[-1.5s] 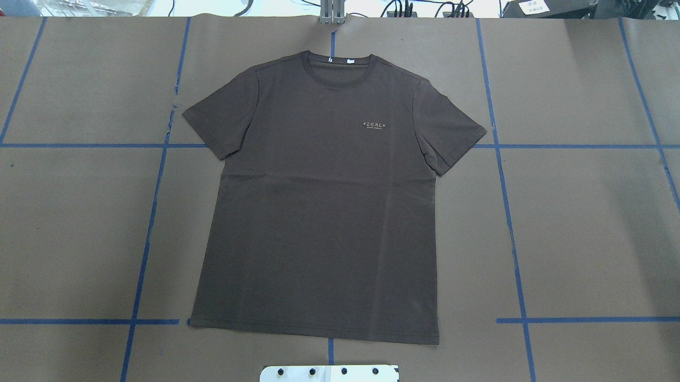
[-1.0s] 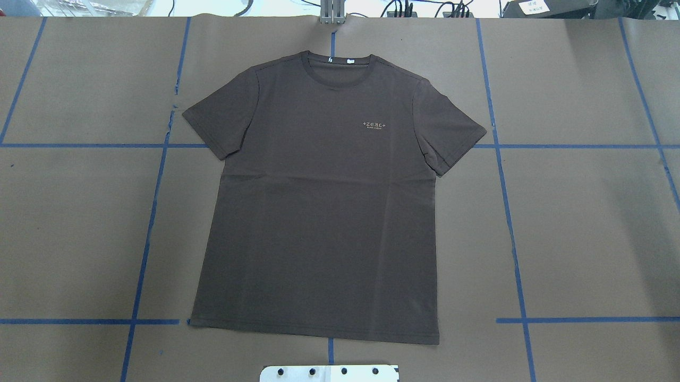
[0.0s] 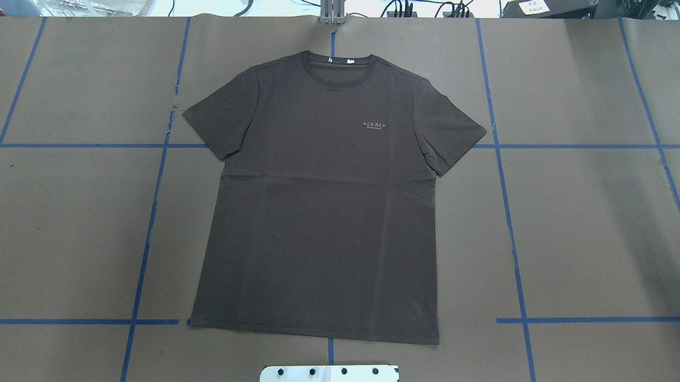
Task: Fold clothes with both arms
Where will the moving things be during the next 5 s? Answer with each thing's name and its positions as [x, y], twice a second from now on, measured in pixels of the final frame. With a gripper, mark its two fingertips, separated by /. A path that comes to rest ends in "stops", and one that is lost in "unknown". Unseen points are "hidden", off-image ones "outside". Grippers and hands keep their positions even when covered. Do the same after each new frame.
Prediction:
robot's right gripper: outside outside [538, 82]/[575, 83] [464, 97]/[489, 101] [464, 114]/[487, 117] [464, 118]/[487, 121] [464, 122]/[487, 124] [468, 122]/[481, 124] [463, 116]/[463, 116] [430, 99]/[430, 99] [409, 100]/[409, 100]

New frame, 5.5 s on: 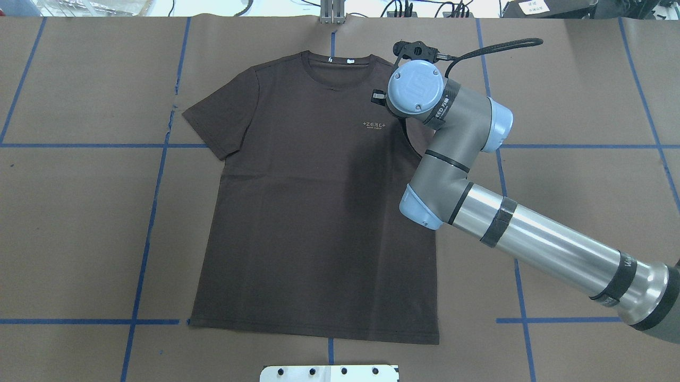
robot's left gripper: outside outside outside/[28, 70] [96, 74]/[129, 78] [161, 94]/[176, 94] [174, 101]/[189, 101] [177, 103]/[192, 103] [180, 109]/[195, 109] [182, 112]/[197, 112] [196, 109]/[196, 109] [229, 96]/[230, 96]
robot's right gripper: [398, 106]/[398, 106] [385, 105]/[405, 108] [433, 78]/[473, 76] [564, 55]/[603, 47] [618, 61]/[655, 53] [621, 64]/[658, 56] stops

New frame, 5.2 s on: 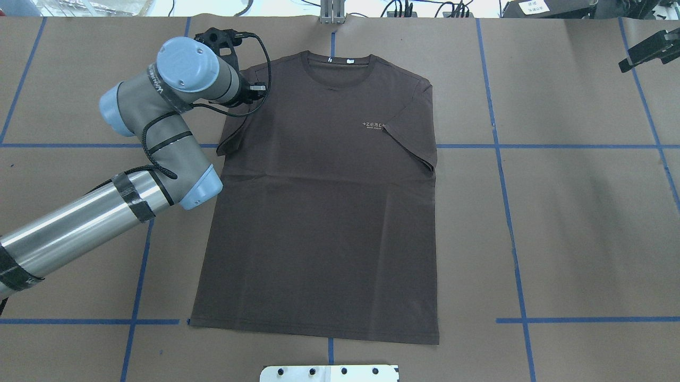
robot's left gripper: [250, 100]/[250, 99] [262, 105]/[263, 105] [248, 106]/[275, 104] [227, 119]/[265, 118] [217, 168]/[255, 169] [202, 239]/[240, 238] [191, 291]/[229, 289] [187, 316]/[221, 314] [188, 321]/[217, 318] [196, 321]/[212, 319] [199, 320]/[212, 318]
robot's right gripper: [623, 67]/[660, 59] [623, 67]/[660, 59] [607, 67]/[646, 61] [519, 104]/[562, 108] [455, 201]/[499, 212] [434, 278]/[476, 293] [427, 303]/[470, 316] [427, 306]/[470, 320] [427, 306]/[470, 320] [428, 307]/[470, 320] [429, 316]/[466, 330]

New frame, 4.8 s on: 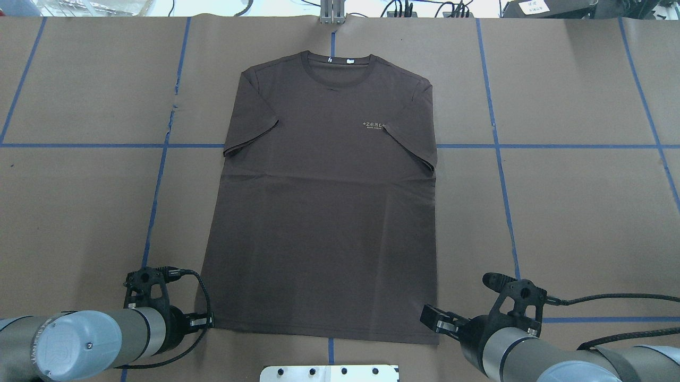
dark brown T-shirt: [325, 204] [325, 204] [325, 204] [325, 204] [325, 204] [325, 204] [325, 204] [324, 226] [325, 244] [322, 196] [317, 179]
robot's left gripper: [198, 320]/[212, 318] [206, 318]/[208, 318] [208, 318]/[210, 318] [211, 318]/[212, 318] [212, 318]/[214, 318] [212, 318]/[214, 318] [214, 318]/[215, 318] [205, 339]/[207, 338] [203, 333]/[205, 333] [203, 219]/[205, 219] [196, 149]/[198, 149]
robot's right gripper: [428, 311]/[468, 324] [432, 323]/[463, 335] [422, 328]/[451, 342] [423, 332]/[446, 344] [427, 337]/[450, 349] [434, 339]/[439, 342] [436, 333]/[436, 333] [460, 335]/[461, 335] [481, 323]/[482, 323] [451, 217]/[451, 218] [435, 142]/[435, 142]

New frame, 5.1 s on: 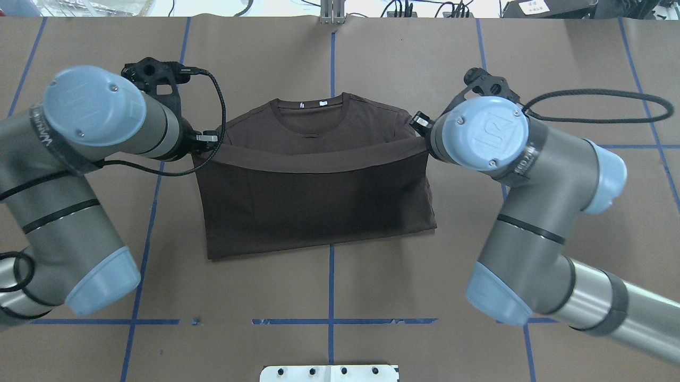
dark brown T-shirt: [316, 176] [317, 175] [317, 173] [317, 173] [317, 173] [317, 173] [317, 173] [317, 173] [317, 173] [301, 160] [281, 142]
robot's left gripper: [199, 143]/[200, 143] [213, 131]/[215, 131] [214, 130]/[215, 130] [196, 130]/[223, 133] [180, 178]/[216, 181] [201, 214]/[219, 214] [207, 229]/[223, 229] [205, 236]/[220, 236] [214, 237]/[214, 237] [183, 200]/[184, 200] [172, 103]/[172, 103]
robot's right gripper: [429, 134]/[430, 134] [413, 123]/[413, 123] [416, 118]/[417, 119] [413, 108]/[435, 117] [411, 107]/[447, 120] stops

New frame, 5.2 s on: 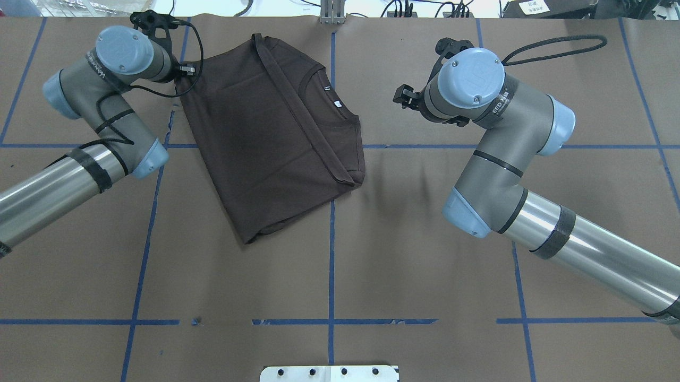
dark brown T-shirt: [271, 134] [252, 119] [252, 119] [252, 119] [252, 119] [252, 119] [252, 119] [252, 119] [264, 132] [296, 161] [323, 185]
robot's left gripper: [177, 73]/[177, 73] [158, 50]/[170, 52] [151, 56]/[185, 64] [153, 59]/[189, 67] [153, 62]/[189, 70] [152, 63]/[188, 71] [150, 65]/[186, 72] [150, 66]/[186, 74] [166, 73]/[201, 80] [185, 84]/[219, 90] [189, 87]/[224, 93]
robot's right gripper: [406, 105]/[443, 119] [391, 107]/[428, 123] [346, 106]/[377, 122] [326, 115]/[353, 127] [326, 125]/[349, 136] [327, 127]/[349, 137] [327, 128]/[347, 135] [337, 131]/[338, 132] [340, 141]/[341, 141] [368, 197]/[369, 197] [410, 236]/[410, 237]

